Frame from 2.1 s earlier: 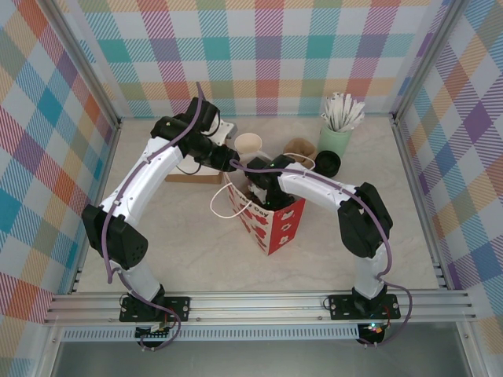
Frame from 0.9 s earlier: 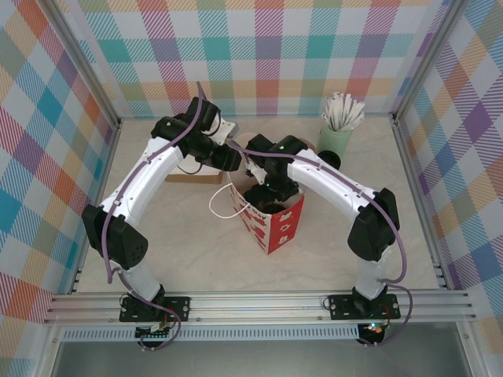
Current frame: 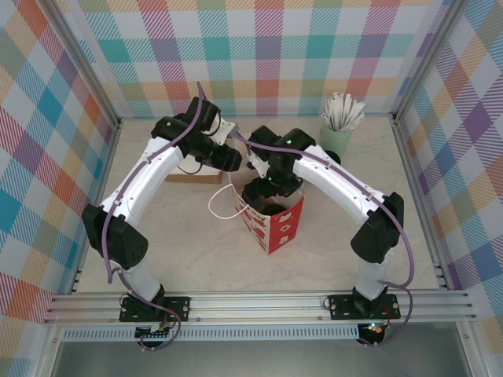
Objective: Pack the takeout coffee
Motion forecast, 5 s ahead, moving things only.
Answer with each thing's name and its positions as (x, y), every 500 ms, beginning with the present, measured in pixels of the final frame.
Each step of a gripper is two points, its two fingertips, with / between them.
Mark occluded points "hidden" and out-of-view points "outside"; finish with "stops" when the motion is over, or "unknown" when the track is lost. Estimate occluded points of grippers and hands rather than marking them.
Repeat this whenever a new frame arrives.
robot's left gripper: (225, 161)/(237, 165) (225, 161)/(237, 165) (224, 161)/(239, 165) (221, 148)/(243, 153) (194, 152)/(221, 155) (174, 170)/(204, 170) (168, 169)/(199, 168) stops
robot's right gripper: (253, 206)/(279, 193) (255, 200)/(281, 187) (258, 185)/(286, 174) (287, 158)/(315, 154) (325, 138)/(353, 140) (327, 117)/(343, 120) (330, 107)/(340, 110) (328, 108)/(336, 110) (329, 107)/(335, 108) (331, 107)/(333, 107) (337, 105)/(339, 105)

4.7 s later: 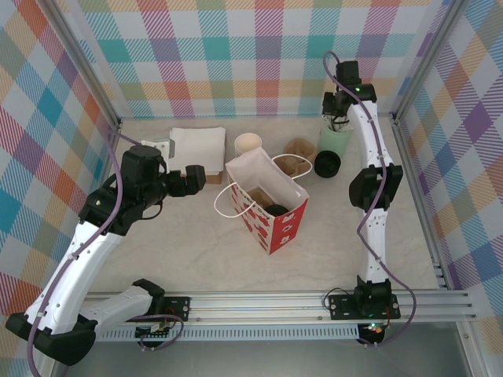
white wrapped straw: (330, 119) (331, 115) (332, 109) (331, 99) (289, 130) (251, 167) (252, 190) (257, 189) stops
robot's left gripper: (168, 172)/(199, 171) (168, 172)/(199, 171) (169, 173)/(200, 170) (164, 179)/(195, 173) (160, 180)/(191, 172) (158, 181)/(189, 172) (156, 181)/(187, 172) (155, 177)/(186, 166) (143, 179)/(163, 161) (154, 164)/(169, 151) (162, 155)/(176, 147)
robot's right gripper: (332, 108)/(334, 108) (342, 96)/(344, 96) (349, 92)/(351, 93) (345, 75)/(347, 75) (306, 111)/(308, 111) (257, 148)/(259, 147) (248, 175)/(253, 173) (253, 156)/(270, 148) (273, 159)/(301, 149) (273, 163)/(302, 155) (273, 165)/(303, 157)

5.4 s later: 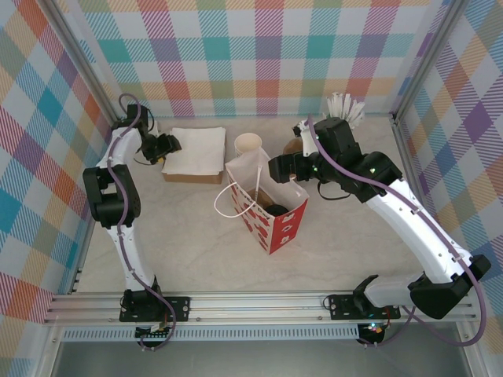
white paper napkin: (195, 151) (195, 151) (196, 151) (196, 151) (196, 151) (196, 151) (196, 151) (196, 151) (197, 150) (182, 131) (183, 135)
robot's left gripper: (166, 158)/(179, 151) (167, 160)/(180, 153) (166, 160)/(178, 154) (171, 159)/(175, 157) (170, 153)/(173, 152) (168, 153)/(174, 150) (168, 159)/(176, 156) (170, 159)/(174, 158) (173, 156)/(173, 156) (170, 123)/(170, 123) (186, 96)/(186, 96)
robot's right gripper: (273, 165)/(302, 157) (273, 165)/(302, 157) (272, 165)/(302, 158) (270, 167)/(299, 159) (270, 166)/(299, 159) (270, 166)/(300, 159) (271, 167)/(300, 159) (271, 167)/(300, 159) (271, 167)/(300, 160) (273, 165)/(301, 151) (243, 153)/(261, 125)

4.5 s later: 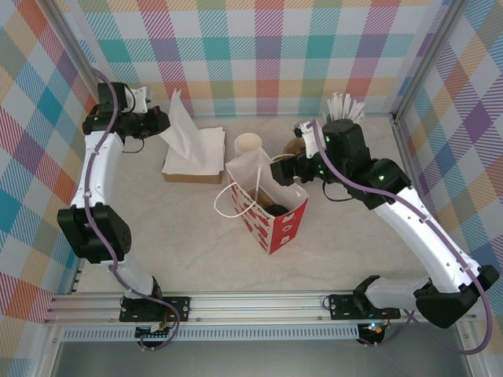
white paper napkin: (182, 131) (183, 135) (184, 138) (197, 129) (232, 108) (255, 136) (269, 163) (267, 172) (264, 181) (262, 189) (262, 190)
robot's left gripper: (170, 122)/(170, 122) (186, 96)/(186, 96) (188, 94)/(188, 94) (187, 94)/(189, 93) (147, 112)/(168, 111) (160, 174)/(181, 163) (156, 173)/(177, 162) stops
robot's right gripper: (273, 165)/(301, 151) (242, 153)/(261, 125) (203, 147)/(215, 116) (206, 128)/(206, 128) (247, 101)/(247, 101) (262, 141)/(262, 140) (272, 165)/(272, 164) (267, 182)/(267, 181) (260, 187)/(260, 187) (257, 204)/(258, 203) (252, 201)/(261, 195)

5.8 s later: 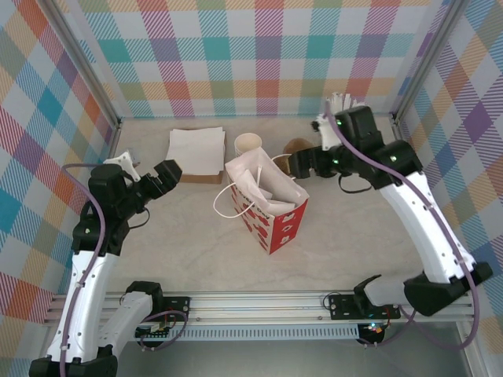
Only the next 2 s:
robot's left gripper: (156, 178)/(178, 165) (146, 191)/(170, 176) (138, 199)/(165, 188) (143, 196)/(171, 189) (154, 193)/(181, 189)
robot's right gripper: (291, 164)/(320, 156) (341, 175)/(373, 181) (336, 191)/(364, 194) (330, 185)/(357, 184) (332, 181)/(358, 180)

